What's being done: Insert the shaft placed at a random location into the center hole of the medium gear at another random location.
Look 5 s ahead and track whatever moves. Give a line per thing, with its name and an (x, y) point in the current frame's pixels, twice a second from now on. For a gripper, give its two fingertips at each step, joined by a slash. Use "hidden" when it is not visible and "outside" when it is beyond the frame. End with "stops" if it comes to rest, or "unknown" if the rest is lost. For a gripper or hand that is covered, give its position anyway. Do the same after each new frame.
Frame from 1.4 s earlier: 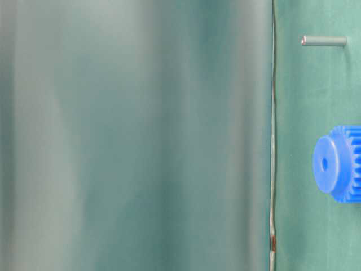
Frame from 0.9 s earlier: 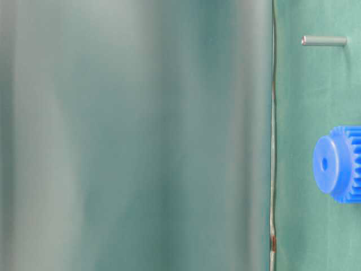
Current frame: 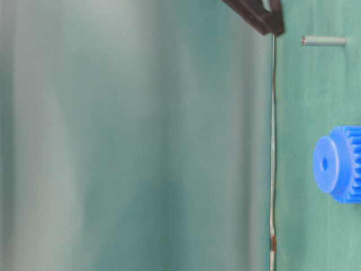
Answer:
silver metal shaft: (324, 41) (324, 41) (325, 41) (304, 44) (281, 47) (275, 78) (283, 133) (291, 168) (303, 169) (301, 164) (293, 162)
black robot gripper: (280, 33)/(266, 32) (309, 46)/(292, 42) (311, 49)/(308, 48) (290, 52)/(287, 50) (267, 55)/(265, 53) (261, 86)/(259, 84) (266, 142)/(265, 139) (273, 178)/(271, 175) (285, 182)/(283, 178) (284, 177)/(282, 173) (276, 174)/(273, 171)

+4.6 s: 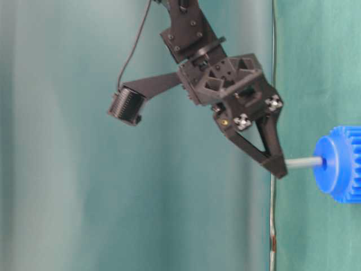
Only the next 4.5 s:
silver metal shaft: (301, 163) (291, 162) (301, 163) (298, 165) (307, 165) (324, 164) (337, 164) (340, 164) hidden (340, 164)
black robot gripper: (283, 176)/(281, 172) (274, 173)/(272, 171) (284, 175)/(282, 172) (280, 177)/(279, 174) (289, 176)/(287, 173) (307, 174)/(304, 171) (320, 174)/(318, 172) (323, 176)/(318, 171) (317, 176)/(303, 164) (284, 161)/(272, 151)

